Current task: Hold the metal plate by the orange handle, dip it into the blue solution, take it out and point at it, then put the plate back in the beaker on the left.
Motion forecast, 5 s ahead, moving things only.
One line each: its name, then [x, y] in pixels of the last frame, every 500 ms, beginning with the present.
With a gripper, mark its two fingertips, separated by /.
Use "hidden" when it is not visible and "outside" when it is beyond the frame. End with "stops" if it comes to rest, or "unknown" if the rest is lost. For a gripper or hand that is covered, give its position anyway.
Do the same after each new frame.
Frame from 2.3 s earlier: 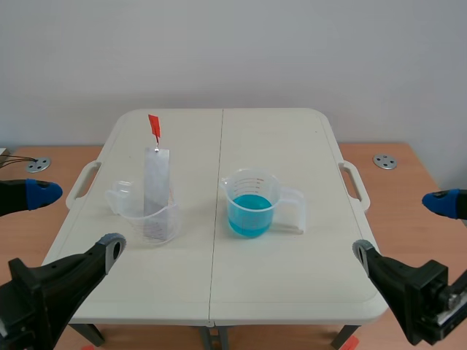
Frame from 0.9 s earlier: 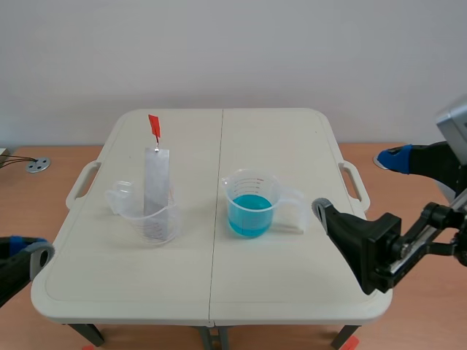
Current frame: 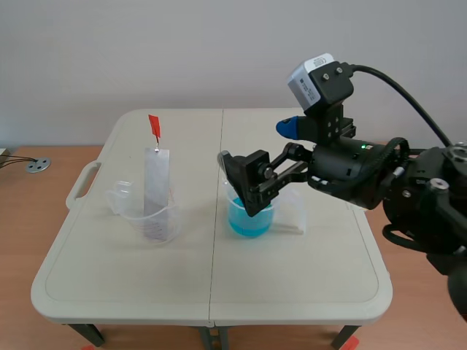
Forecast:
metal plate with orange handle: [156, 188] [156, 188] [156, 188] [156, 188] [156, 188] [156, 188] [155, 189] [148, 188] [140, 184] [131, 173] [124, 156]
robot's right gripper: [229, 156]/[283, 131] [183, 160]/[232, 140] [135, 146]/[185, 127] [129, 137]/[179, 121] [136, 127]/[173, 115] [147, 124]/[164, 118] [152, 127]/[162, 124] [143, 127]/[144, 127] [125, 127]/[125, 127] [116, 114]/[117, 114] [108, 95]/[109, 95]

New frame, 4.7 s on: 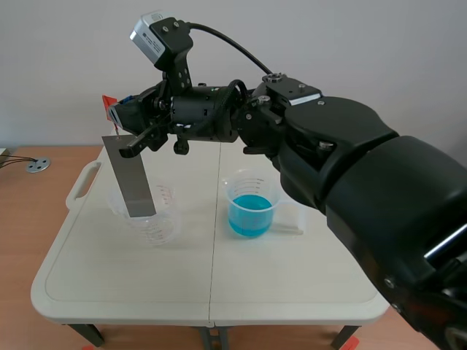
metal plate with orange handle: [128, 168] [122, 147] [146, 109] [213, 93] [260, 103] stops
robot's left gripper: outside outside outside outside [10, 202]/[10, 202] [106, 171]/[106, 171] [154, 166]/[154, 166] [200, 164]/[200, 164] [215, 165]/[215, 165] [214, 165]/[214, 165] [180, 162]/[180, 162]
robot's right gripper: [117, 110]/[117, 109] [109, 79]/[110, 79] [139, 27]/[140, 27] [216, 11]/[217, 10] [272, 24]/[272, 23] [273, 29]/[273, 28] stops

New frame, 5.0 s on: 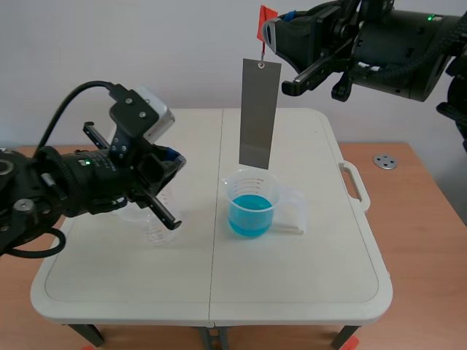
metal plate with orange handle: [258, 106] [260, 113] [262, 120] [262, 148] [257, 177] [256, 183] [256, 183] [256, 183] [256, 183] [256, 183] [255, 177]
robot's left gripper: [180, 162]/[180, 162] [72, 187]/[72, 187] [8, 319]/[8, 319] outside outside stops
robot's right gripper: [273, 29]/[273, 28] [273, 29]/[273, 28] [277, 48]/[278, 47] [271, 84]/[272, 84] [266, 129]/[267, 129] [264, 138]/[265, 138] stops

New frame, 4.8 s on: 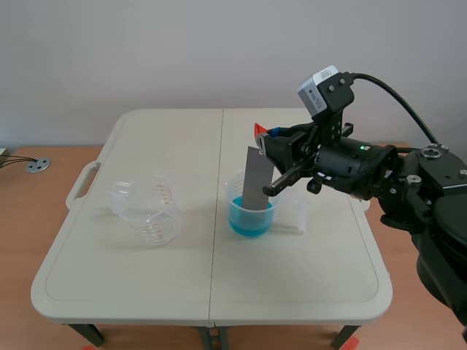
metal plate with orange handle: [256, 183] [252, 169] [248, 155] [245, 126] [261, 102] [266, 98] [266, 98] [266, 99] stops
robot's left gripper: outside outside outside outside [8, 322]/[8, 322] [45, 214]/[45, 214] [119, 178]/[119, 178] [163, 161]/[163, 161] [187, 164]/[187, 164] [193, 164]/[193, 164] [193, 163]/[193, 163]
robot's right gripper: [264, 138]/[265, 138] [263, 129]/[263, 129] [256, 102]/[257, 102] [256, 60]/[256, 60] [285, 24]/[285, 24] [287, 23]/[288, 22] [287, 22]/[287, 21] [287, 23]/[287, 22] stops

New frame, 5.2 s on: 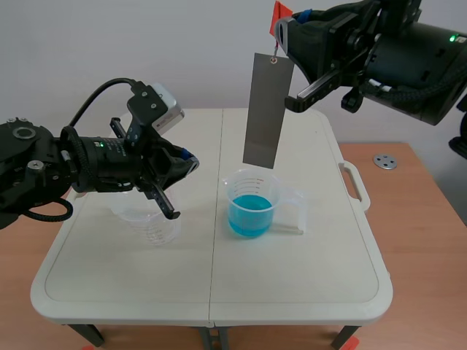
metal plate with orange handle: [267, 102] [267, 102] [267, 103] [262, 98] [250, 87] [238, 76] [208, 66] [166, 56] [140, 70] [130, 102] [119, 111]
robot's left gripper: [193, 163]/[193, 163] [149, 189]/[149, 189] [45, 211]/[45, 211] outside outside outside outside outside outside stops
robot's right gripper: [287, 26]/[287, 26] [287, 27]/[287, 26] [287, 27]/[287, 26] [287, 27]/[287, 26] [282, 25]/[283, 25] outside outside outside outside [112, 28]/[112, 28] [99, 34]/[100, 34]

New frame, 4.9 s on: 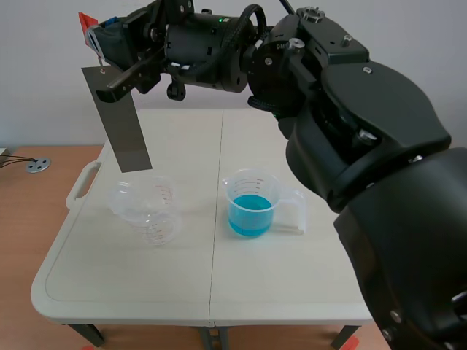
metal plate with orange handle: [120, 111] [118, 112] [125, 131] [129, 152] [132, 176] [135, 192] [141, 195] [150, 191] [158, 188] stops
robot's left gripper: outside outside outside outside outside outside outside outside outside outside outside/[20, 199]
robot's right gripper: [99, 34]/[100, 34] [99, 34]/[100, 34] [112, 65]/[113, 65] [122, 94]/[123, 93] [119, 123]/[120, 123] [116, 149]/[116, 149] [108, 161]/[128, 148] [127, 140]/[177, 119] [170, 116]/[217, 94] [235, 141]/[284, 107] [289, 176]/[338, 141]

